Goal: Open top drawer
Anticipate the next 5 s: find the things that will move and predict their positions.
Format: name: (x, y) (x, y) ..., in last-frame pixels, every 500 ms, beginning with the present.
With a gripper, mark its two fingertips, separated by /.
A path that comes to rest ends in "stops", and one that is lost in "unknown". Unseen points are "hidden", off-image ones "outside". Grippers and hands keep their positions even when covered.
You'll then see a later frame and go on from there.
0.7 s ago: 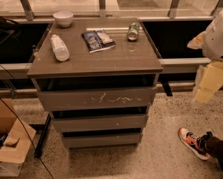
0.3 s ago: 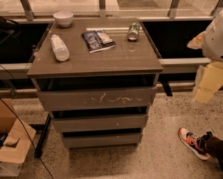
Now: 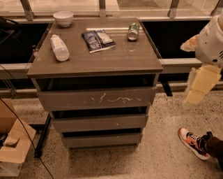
grey scratched top drawer: (97, 94) (97, 94) (97, 94) (97, 94) (97, 94) (97, 94) (97, 94) (97, 94) (97, 95) (97, 95) (97, 99)
robot gripper with yellow fingers: (186, 107)/(181, 48) (161, 114)/(157, 63) (143, 116)/(141, 72) (134, 116)/(134, 76) (130, 115)/(132, 77) (125, 113)/(129, 77) (123, 112)/(128, 80) (122, 111)/(128, 81) (120, 111)/(127, 83) (120, 109)/(126, 86) (120, 109)/(123, 92)

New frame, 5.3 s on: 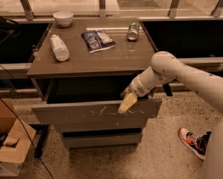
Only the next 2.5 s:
grey scratched top drawer: (97, 102) (97, 103) (97, 103) (97, 103) (97, 107) (96, 109)
robot gripper with yellow fingers: (120, 112)/(121, 95) (120, 112)/(125, 87) (122, 116)/(128, 89) (125, 122)/(131, 95) (126, 124)/(130, 105) (127, 124)/(128, 113)

